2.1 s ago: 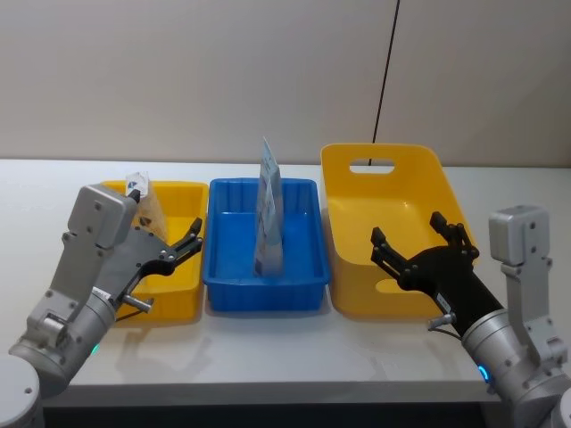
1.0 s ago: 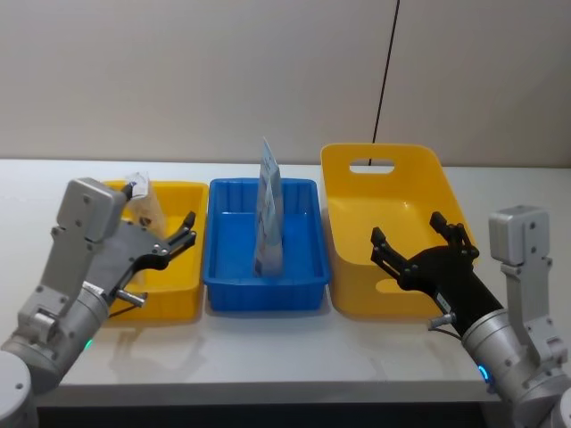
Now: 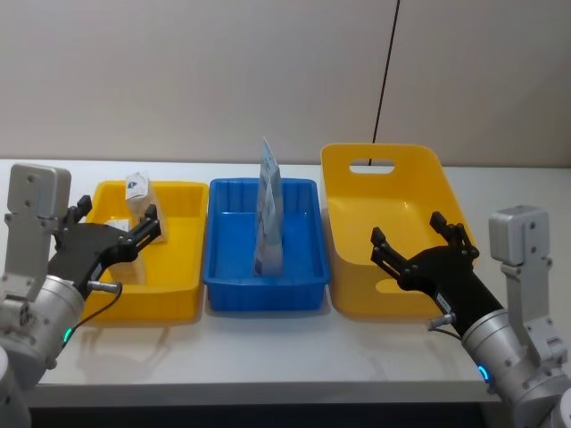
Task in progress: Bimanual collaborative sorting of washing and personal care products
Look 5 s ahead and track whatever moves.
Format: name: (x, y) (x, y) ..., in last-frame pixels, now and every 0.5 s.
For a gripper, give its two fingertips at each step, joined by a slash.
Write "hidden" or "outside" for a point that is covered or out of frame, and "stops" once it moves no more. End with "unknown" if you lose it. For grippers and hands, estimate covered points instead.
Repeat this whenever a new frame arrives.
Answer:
white tissue pack: (123, 253) (123, 253) (123, 253) (123, 253) (123, 253) (123, 253) (123, 253) (123, 252) (117, 245) (111, 225) (106, 209)
robot's left gripper: (89, 200)/(151, 211) (92, 212)/(151, 222) (88, 230)/(145, 238) (88, 242)/(144, 247) (92, 245)/(146, 249) (95, 245)/(149, 249) (102, 245)/(146, 247) (111, 244)/(133, 245) (105, 238)/(127, 239) (96, 208)/(120, 211) (90, 194)/(116, 198)

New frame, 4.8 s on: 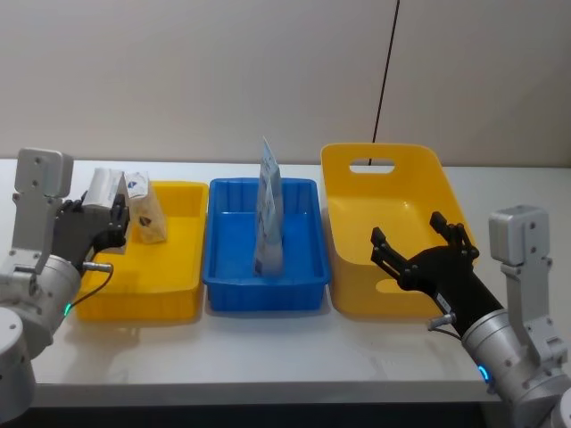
white tissue pack: (107, 210) (105, 206) (106, 205) (106, 205) (117, 202) (127, 199) (142, 196) (175, 198) (215, 210) (246, 226) (258, 235)
robot's left gripper: (92, 197)/(117, 201) (90, 192)/(117, 197) (91, 191)/(117, 196) (91, 191)/(118, 196) (92, 190)/(118, 196) (97, 188)/(124, 194) (125, 179)/(150, 188) (158, 178)/(181, 191) (199, 189)/(217, 205) (236, 205)/(251, 225) (247, 211)/(262, 233)
robot's right gripper: (377, 230)/(434, 214) (377, 230)/(434, 214) (362, 225)/(418, 207) (331, 219)/(384, 199) (331, 220)/(383, 201) (338, 226)/(390, 206) (344, 234)/(394, 212) (353, 242)/(402, 217) (358, 245)/(405, 218) (360, 251)/(403, 221) (364, 258)/(404, 224)

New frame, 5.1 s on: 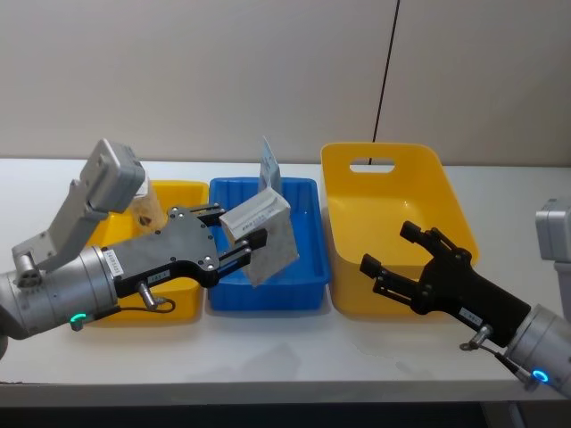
white tissue pack: (260, 236) (257, 243) (254, 250) (252, 253) (252, 253) (254, 253) (263, 255) (273, 261) (277, 266) (282, 271) (285, 274)
robot's left gripper: (248, 212)/(262, 234) (250, 219)/(263, 240) (247, 227)/(259, 250) (244, 230)/(254, 253) (243, 228)/(252, 253) (245, 225)/(252, 251) (254, 227)/(260, 254) (266, 234)/(271, 262) (273, 241)/(277, 271) (276, 244)/(280, 275) (277, 245)/(281, 276)
robot's right gripper: (365, 258)/(405, 224) (366, 261)/(403, 224) (360, 270)/(395, 229) (355, 281)/(386, 235) (350, 284)/(380, 237) (344, 285)/(373, 238) (333, 285)/(360, 236) (306, 280)/(328, 225) (294, 284)/(310, 224) (293, 308)/(301, 245) (288, 316)/(294, 251)

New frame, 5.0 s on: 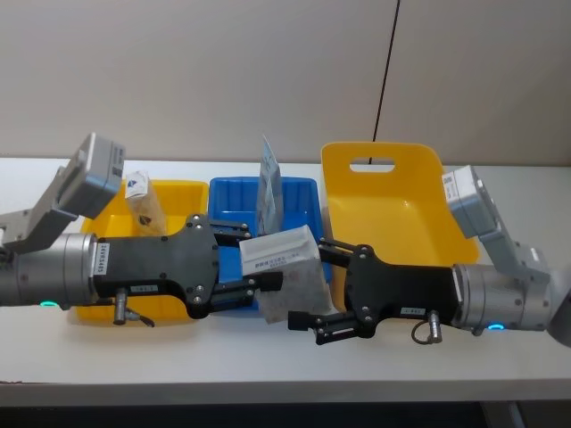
white tissue pack: (285, 274) (285, 274) (283, 271) (283, 269) (285, 267) (308, 265) (347, 252) (388, 232) (428, 210) (456, 188) (461, 174)
robot's left gripper: (277, 245)/(281, 276) (278, 245)/(281, 276) (278, 245)/(281, 276) (278, 239)/(283, 284) (276, 226)/(283, 300) stops
robot's right gripper: (288, 316)/(294, 251) (281, 307)/(289, 243) (274, 292)/(279, 254) (275, 283)/(278, 259) (276, 282)/(279, 259) (297, 280)/(301, 256) (333, 268)/(338, 244) (368, 247)/(375, 225) (412, 222)/(421, 203) (444, 198)/(457, 184) (451, 185)/(467, 175)

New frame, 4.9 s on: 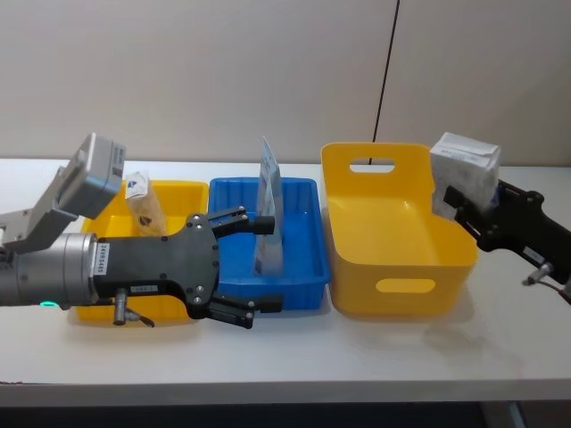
white tissue pack: (464, 177) (449, 160) (430, 144) (409, 138) (401, 160) (401, 190) stops
robot's right gripper: (452, 188)/(468, 177) (442, 168)/(460, 161) (422, 149)/(441, 145) (400, 145)/(418, 141) (394, 145)/(416, 142) (382, 141)/(429, 134) (377, 134)/(429, 125) (367, 163)/(419, 148) (364, 198)/(417, 180) (346, 212)/(398, 193) (298, 214)/(347, 192)

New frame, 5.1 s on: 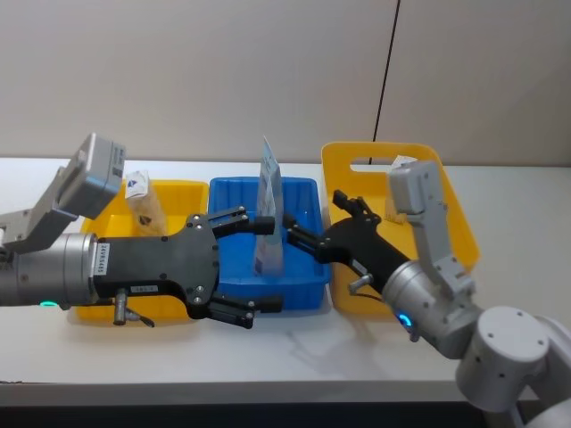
light blue refill pouch: (269, 232) (269, 232) (269, 232) (269, 232) (269, 232) (269, 232) (272, 231) (281, 228) (287, 215) (293, 178) (314, 135)
robot's right gripper: (286, 214)/(335, 192) (262, 221)/(310, 197) (259, 223)/(308, 200) (256, 218)/(307, 198) (249, 214)/(299, 194) (249, 205)/(287, 191) (262, 200)/(277, 194) (280, 193)/(282, 193) (288, 173)/(290, 173) (297, 127)/(299, 127) (339, 76)/(341, 75)

